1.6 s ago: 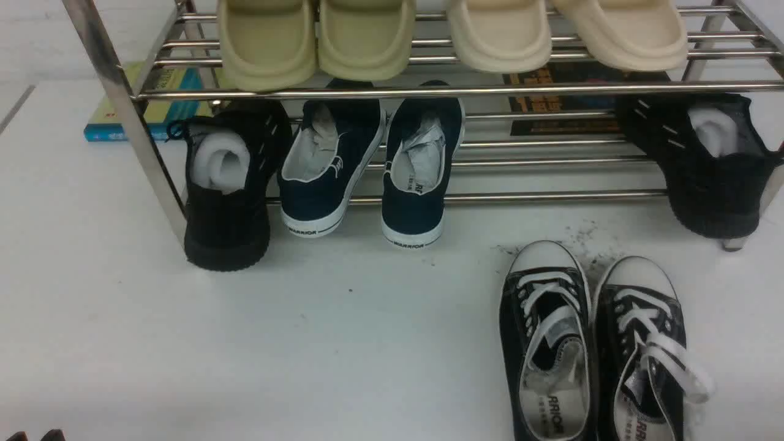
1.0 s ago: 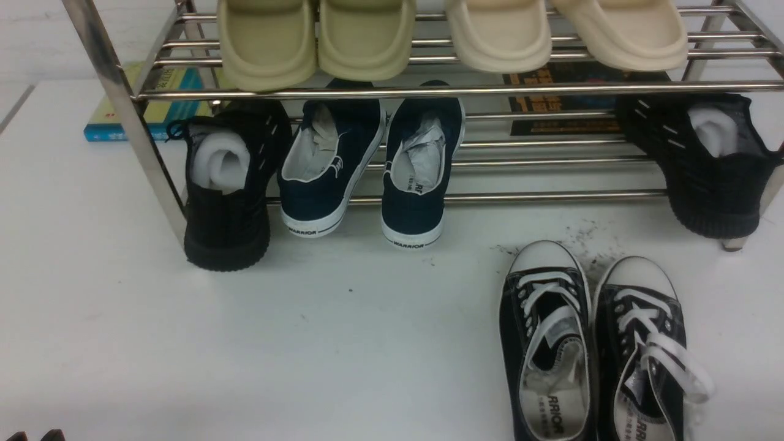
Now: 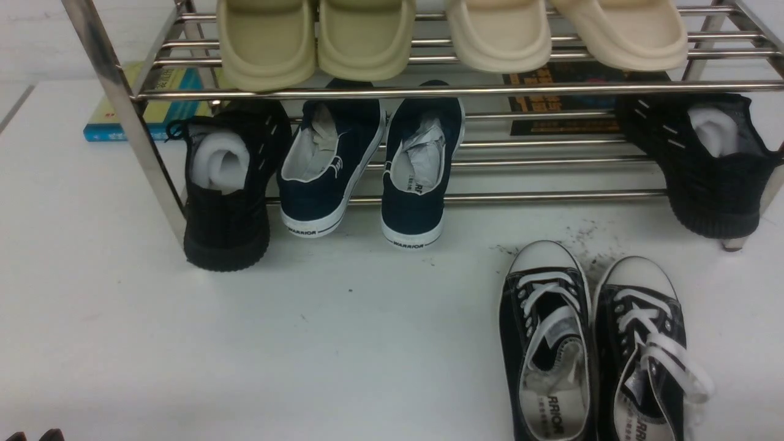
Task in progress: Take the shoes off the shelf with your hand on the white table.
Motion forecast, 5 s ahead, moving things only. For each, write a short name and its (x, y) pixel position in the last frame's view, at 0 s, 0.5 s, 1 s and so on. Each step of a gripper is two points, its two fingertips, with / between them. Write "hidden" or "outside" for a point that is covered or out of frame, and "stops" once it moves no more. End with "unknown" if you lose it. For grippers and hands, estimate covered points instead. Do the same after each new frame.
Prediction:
navy slip-on shoe: (423, 165) (423, 165) (423, 165) (423, 165) (423, 165) (423, 165) (423, 167) (426, 179) (429, 197) (431, 316) (394, 353)
robot's left gripper: outside outside/(106, 430) (54, 359)/(54, 359) (203, 291)/(203, 291) (345, 194)/(378, 193) (362, 176)/(402, 180) (388, 177)/(426, 182) (389, 186)/(424, 192) (398, 202)/(403, 202) (386, 286)/(392, 287) (347, 374)/(352, 373)

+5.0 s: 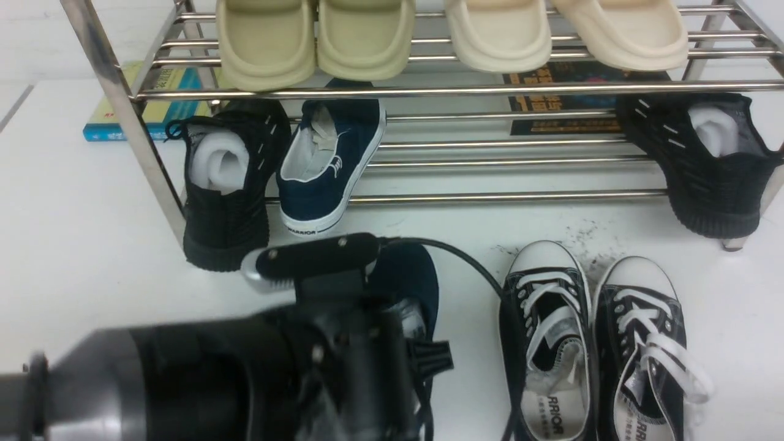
robot's left gripper: (347, 374)/(352, 373) (352, 379)/(357, 377) (338, 387)/(380, 374) (344, 212)/(403, 199) (352, 197)/(352, 197) (342, 176)/(363, 180) (322, 175)/(364, 193) (330, 178)/(371, 202) (286, 162)/(327, 176) (300, 175)/(341, 186) (335, 189)/(342, 191)

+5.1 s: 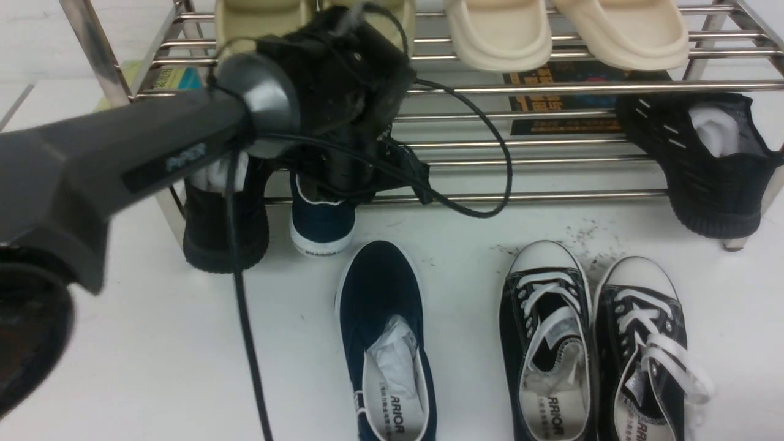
navy slip-on shoe: (385, 350) (385, 350) (385, 350) (385, 350) (384, 350) (375, 346) stops
navy slip-on shoe: (332, 172) (389, 225) (446, 279) (464, 304) (477, 340) (455, 355) (449, 356) (460, 359) (468, 349) (460, 352) (458, 351)
robot's left gripper: (350, 202)/(354, 202) (439, 271)/(444, 272) (483, 305)/(487, 305) (514, 318)/(519, 318) (523, 357)/(529, 358) (489, 381)/(494, 382) (467, 382)/(472, 384) (504, 414)/(510, 415) (519, 384)/(542, 391) (485, 305)/(517, 315) (355, 205)/(356, 205)

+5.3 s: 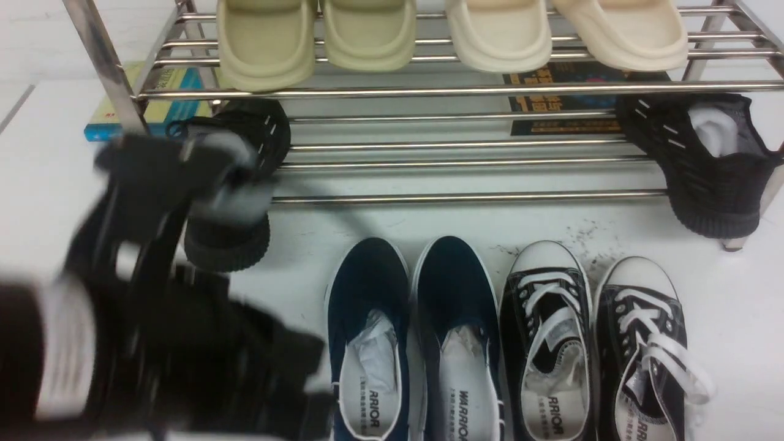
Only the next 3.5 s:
robot's left gripper: (312, 347)/(313, 347) (347, 400)/(349, 400) (328, 404)/(331, 405) (98, 393)/(102, 393) outside outside stops

